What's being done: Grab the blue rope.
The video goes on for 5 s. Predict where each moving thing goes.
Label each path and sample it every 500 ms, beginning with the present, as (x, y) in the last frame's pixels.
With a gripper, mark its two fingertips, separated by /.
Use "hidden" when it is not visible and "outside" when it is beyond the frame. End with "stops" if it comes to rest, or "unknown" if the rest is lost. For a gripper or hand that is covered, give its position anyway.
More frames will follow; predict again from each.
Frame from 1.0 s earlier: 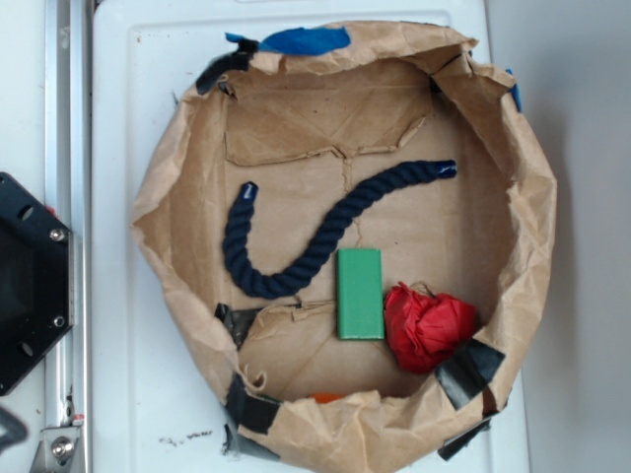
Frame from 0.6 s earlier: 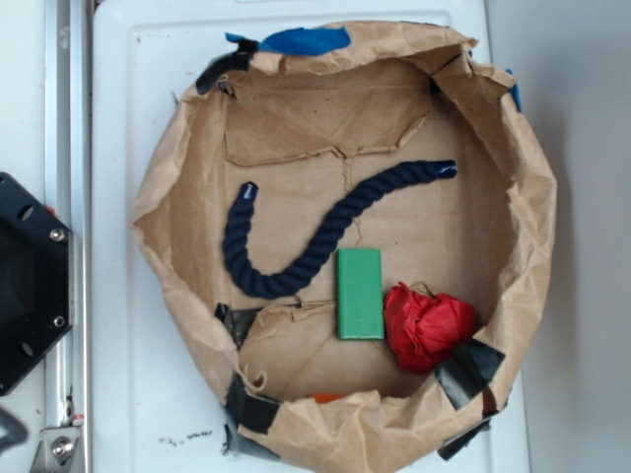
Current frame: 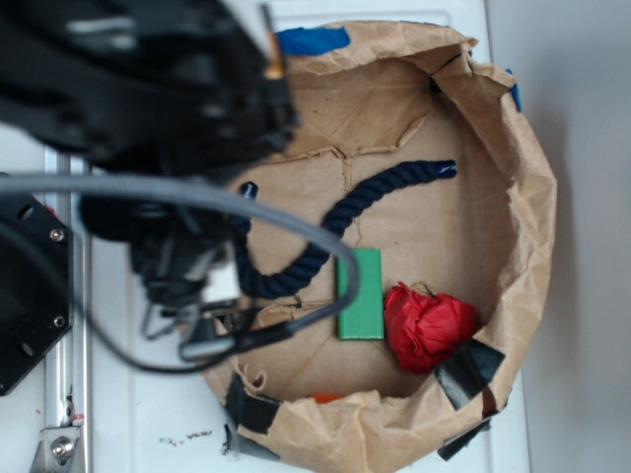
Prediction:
dark blue rope: (325, 233) (325, 233) (325, 233) (325, 233) (325, 233) (325, 233) (325, 233) (325, 233) (322, 235) (310, 242) (301, 247)
green block: (360, 294) (360, 294) (360, 294) (360, 294) (360, 294) (360, 294) (360, 294) (360, 294) (358, 293) (347, 297) (339, 303)
red crumpled paper ball: (429, 328) (429, 328) (429, 328) (429, 328) (429, 328) (429, 328) (429, 328) (429, 328) (426, 329) (417, 338) (410, 346)
robot's right gripper: (189, 143)/(203, 291) (329, 143)/(345, 265) (330, 142)/(346, 264) (333, 143)/(349, 264) (350, 210)/(368, 317) (357, 185)/(369, 281) (409, 147)/(423, 233) (414, 172)/(428, 257) (390, 199)/(414, 281) (363, 218)/(389, 298) (349, 235)/(377, 312)

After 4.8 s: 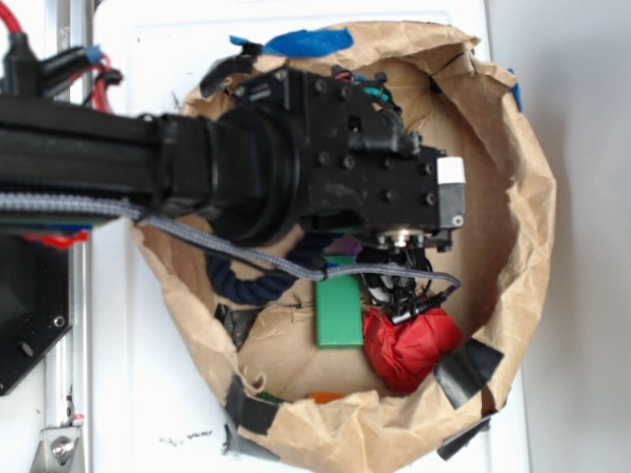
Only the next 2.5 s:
dark blue rope: (301, 246) (296, 252) (275, 273) (254, 299) hidden hidden
green block: (338, 302) (337, 308) (325, 328) (307, 358) (295, 368) (285, 376)
red crumpled paper ball: (410, 346) (408, 347) (398, 351) (390, 359) (403, 363) (414, 367)
robot's right gripper: (351, 232)/(378, 312) (353, 249)/(374, 308) (342, 275)/(354, 311) (310, 310)/(318, 346) (300, 326)/(299, 373) (328, 215)/(328, 265)

